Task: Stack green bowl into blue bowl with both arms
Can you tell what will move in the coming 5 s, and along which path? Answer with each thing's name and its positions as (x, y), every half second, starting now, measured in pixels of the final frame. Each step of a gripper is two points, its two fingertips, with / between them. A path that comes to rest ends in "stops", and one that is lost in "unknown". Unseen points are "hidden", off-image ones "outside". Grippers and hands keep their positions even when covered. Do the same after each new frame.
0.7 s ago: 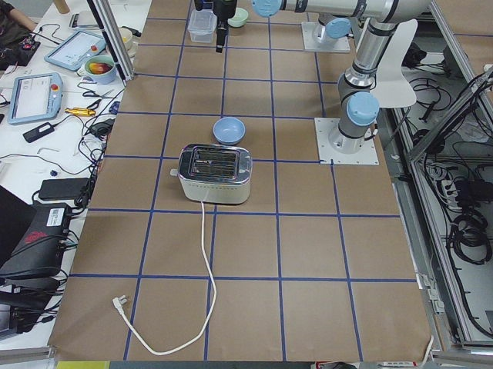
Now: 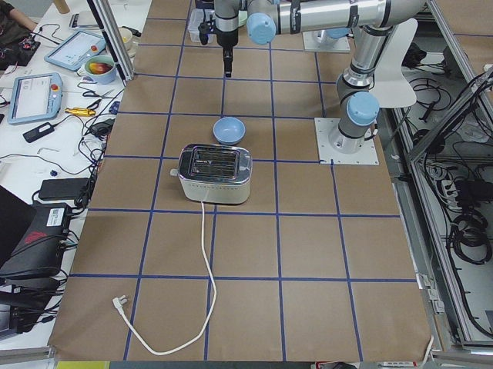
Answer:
blue bowl: (229, 131) (229, 131) (229, 131) (229, 118) (231, 92) (232, 77) (232, 74) stops
left gripper: (228, 77)/(228, 72) (229, 95)/(229, 91) (230, 114)/(230, 109) (230, 110)/(230, 106) (230, 83)/(230, 80) (230, 68)/(230, 66) (229, 64)/(229, 61) (227, 61)/(227, 58) (225, 59)/(225, 56) stops

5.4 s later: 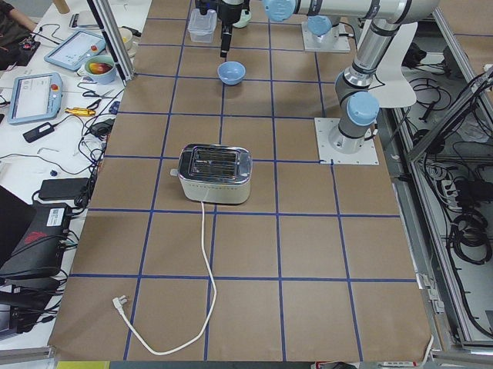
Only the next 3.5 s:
green bowl: (239, 17) (240, 17) (232, 18) (230, 31) (230, 48) (231, 65) (231, 69) (231, 69)
right gripper: (246, 15)/(249, 13) (237, 21)/(236, 23) (230, 24)/(229, 26) (227, 31)/(227, 32) (226, 40)/(227, 39) (225, 48)/(226, 46) (227, 44)/(227, 41) (229, 35)/(229, 32)

